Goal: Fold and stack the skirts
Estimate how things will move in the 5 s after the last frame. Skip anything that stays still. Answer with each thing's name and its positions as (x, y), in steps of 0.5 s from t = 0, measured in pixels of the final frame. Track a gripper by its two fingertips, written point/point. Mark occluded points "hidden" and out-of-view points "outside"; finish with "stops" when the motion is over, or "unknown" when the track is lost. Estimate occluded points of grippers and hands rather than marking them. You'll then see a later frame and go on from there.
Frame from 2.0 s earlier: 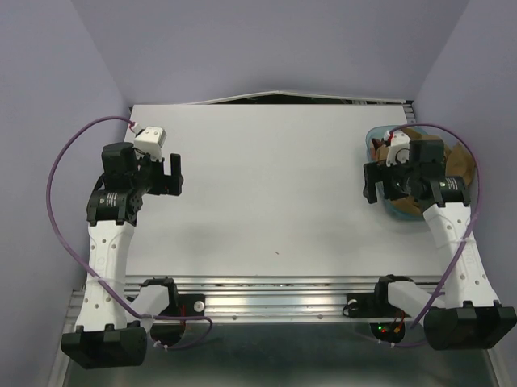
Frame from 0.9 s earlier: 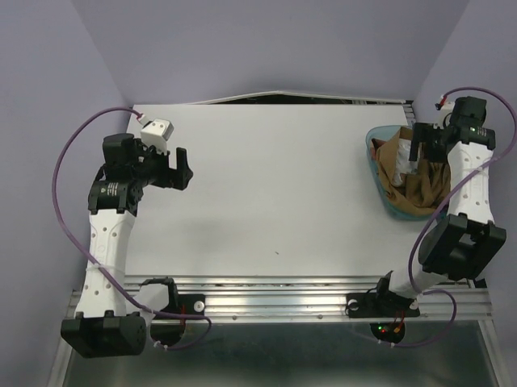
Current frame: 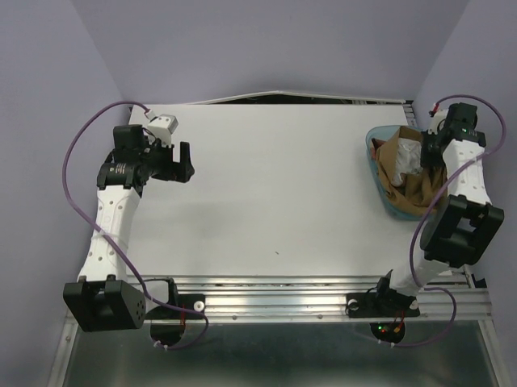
brown pleated skirt: (418, 171) (440, 149) (402, 105) (329, 142) (271, 176) (271, 176) (271, 176) (272, 176) (273, 175) (246, 125) (238, 150)
robot's left gripper: (168, 165)/(194, 170) (163, 148)/(190, 155) (153, 124)/(183, 131) (157, 116)/(187, 124) (174, 146)/(198, 151) (186, 160)/(205, 170) (209, 168)/(223, 184) (204, 172)/(217, 188) (202, 174)/(202, 174) (168, 89)/(168, 89) (167, 98)/(167, 98)
robot's right gripper: (425, 164)/(425, 164) (483, 62)/(483, 62) outside (294, 80)/(294, 80) (220, 178)/(239, 166) (288, 175)/(305, 166) (294, 202)/(305, 194) (298, 202)/(304, 198) (311, 182)/(311, 182) (328, 74)/(328, 74) (326, 83)/(326, 83)

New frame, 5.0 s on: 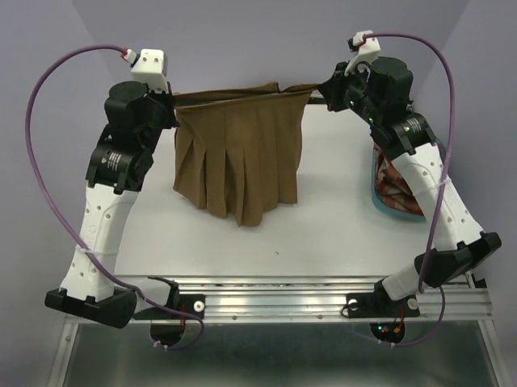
brown pleated skirt: (238, 150) (242, 101) (243, 109) (244, 137) (239, 146) (241, 163) (245, 182) (245, 200) (242, 199) (239, 198) (233, 197)
robot's left gripper: (167, 98)/(167, 98) (178, 58)/(178, 58) (176, 70)/(176, 70) (199, 178)/(199, 178) (184, 135)/(184, 135) (193, 164)/(193, 164) (179, 204)/(193, 227) (177, 204)/(188, 219) (195, 189)/(199, 190) (206, 155)/(209, 155) (221, 130)/(234, 137)
robot's right gripper: (326, 83)/(326, 83) (311, 52)/(311, 52) (312, 54)/(312, 54) (309, 172)/(309, 172) (314, 125)/(314, 125) (314, 150)/(314, 150) (323, 210)/(334, 190) (312, 201)/(323, 186) (287, 167)/(295, 162) (302, 196)/(304, 195) (270, 214)/(274, 209)

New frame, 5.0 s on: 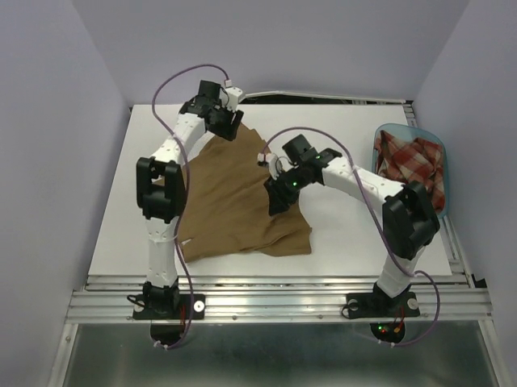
brown pleated skirt: (233, 197) (233, 197) (239, 198) (253, 202) (256, 202) stops
robot's left gripper: (221, 130)/(234, 137) (199, 167)/(211, 173) (201, 183)/(211, 187) (235, 171)/(243, 176) (220, 138)/(232, 147) (201, 123)/(216, 131) (201, 126)/(214, 134) (202, 143)/(212, 151) (204, 151)/(211, 157) (208, 150)/(216, 159) (208, 151)/(212, 155)
robot's right gripper: (270, 214)/(274, 208) (277, 186)/(282, 182) (285, 191)/(290, 187) (300, 214)/(304, 211) (301, 151)/(307, 145) (291, 146)/(301, 129) (285, 143)/(293, 125) (287, 139)/(287, 139) (290, 136)/(290, 136) (291, 130)/(291, 130) (292, 129)/(292, 129)

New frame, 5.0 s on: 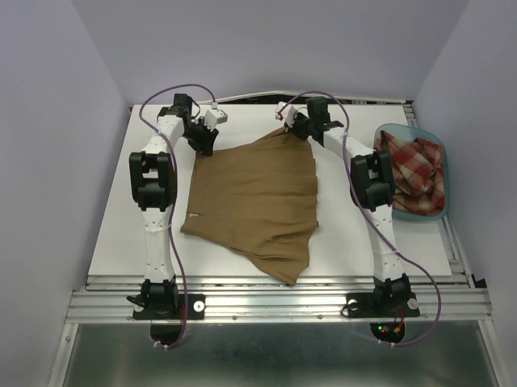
brown pleated skirt: (258, 201) (256, 189) (249, 172) (247, 185) (245, 199) (237, 190) (237, 204) (234, 201) (250, 171) (255, 159) (253, 158)
robot's left gripper: (208, 151)/(212, 155) (208, 144)/(208, 144) (197, 127)/(197, 127) (191, 167)/(191, 167) (191, 199)/(191, 199) (182, 147)/(182, 147) (181, 209)/(181, 209) (181, 212)/(181, 212) (217, 192)/(217, 192) (227, 190)/(227, 190) (228, 189)/(228, 189)
robot's right gripper: (292, 129)/(292, 129) (292, 109)/(292, 109) (296, 104)/(296, 104) (291, 152)/(291, 152) (290, 187)/(290, 187) (284, 150)/(284, 150) (282, 218)/(282, 218) (278, 208)/(278, 208) (300, 149)/(307, 142) (311, 146)/(324, 142) (261, 197)/(268, 201)

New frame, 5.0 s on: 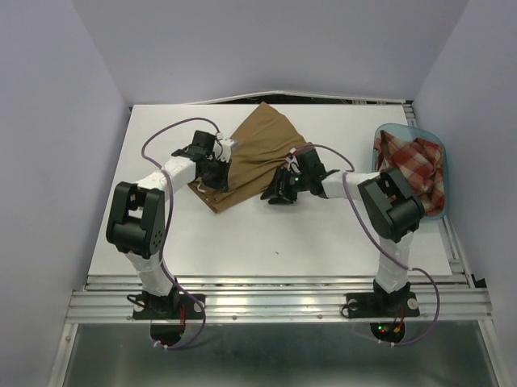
brown pleated skirt: (253, 158) (254, 159) (254, 162) (254, 164) (254, 167) stops
robot's left gripper: (228, 189)/(228, 189) (229, 187)/(229, 187) (231, 198)/(231, 198) (236, 197)/(236, 197) (241, 206)/(241, 206) (246, 216)/(246, 216) stops
robot's right gripper: (261, 197)/(268, 201) (251, 195)/(254, 197) (252, 196)/(252, 196) (250, 198)/(250, 198) (252, 200)/(252, 200) (275, 185)/(281, 189) (303, 149)/(310, 152) (300, 141)/(306, 142) (294, 132)/(306, 135) (278, 134)/(290, 136) (282, 140)/(282, 140)

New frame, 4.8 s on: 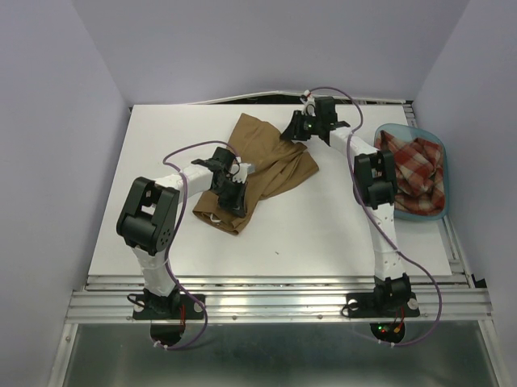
brown pleated skirt: (254, 171) (258, 169) (260, 169) (260, 173) stops
robot's left gripper: (242, 216)/(242, 216) (242, 216)/(242, 216) (242, 217)/(242, 217) (241, 217)/(241, 217) (237, 214)/(240, 215) (225, 188)/(239, 211) (235, 189)/(237, 193) (229, 217)/(229, 217) (241, 187)/(246, 195) (245, 199)/(253, 213) (233, 198)/(245, 220)
robot's right gripper: (281, 137)/(283, 137) (288, 130)/(288, 130) (307, 118)/(307, 118) (317, 152)/(317, 152) (316, 153)/(316, 153) (308, 136)/(311, 135) (295, 124)/(307, 120) (292, 167)/(299, 167) (296, 161)/(306, 162) (295, 146)/(305, 149) (294, 152)/(302, 155)

